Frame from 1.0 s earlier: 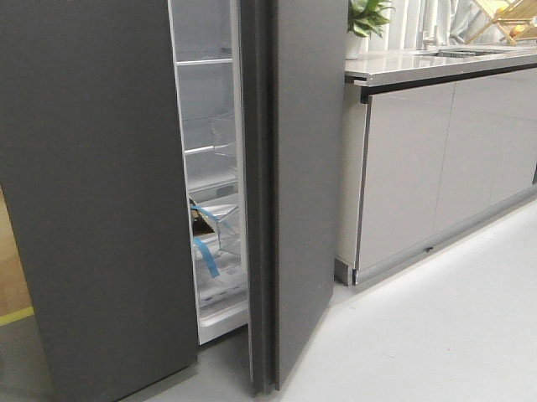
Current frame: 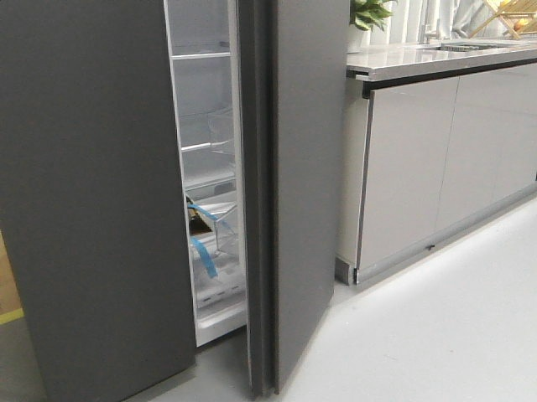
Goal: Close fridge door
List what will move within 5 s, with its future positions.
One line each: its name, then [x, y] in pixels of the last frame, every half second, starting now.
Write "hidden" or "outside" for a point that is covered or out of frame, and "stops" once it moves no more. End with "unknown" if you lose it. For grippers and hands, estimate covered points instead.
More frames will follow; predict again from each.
gray fridge door: [289, 176] [292, 183] [295, 191] [309, 193] [308, 194] [305, 194] [302, 193] stops

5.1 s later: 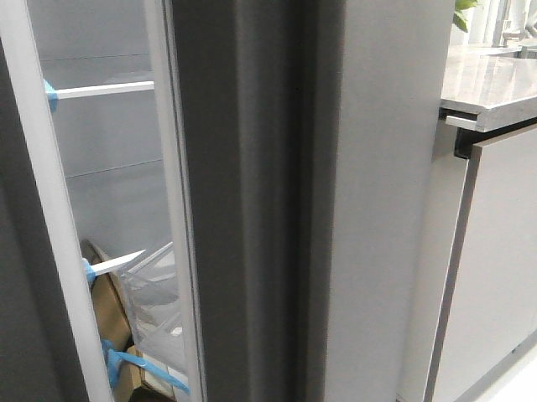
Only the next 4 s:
gray fridge door: [300, 193] [290, 192] [265, 191] [243, 191] [231, 190] stops

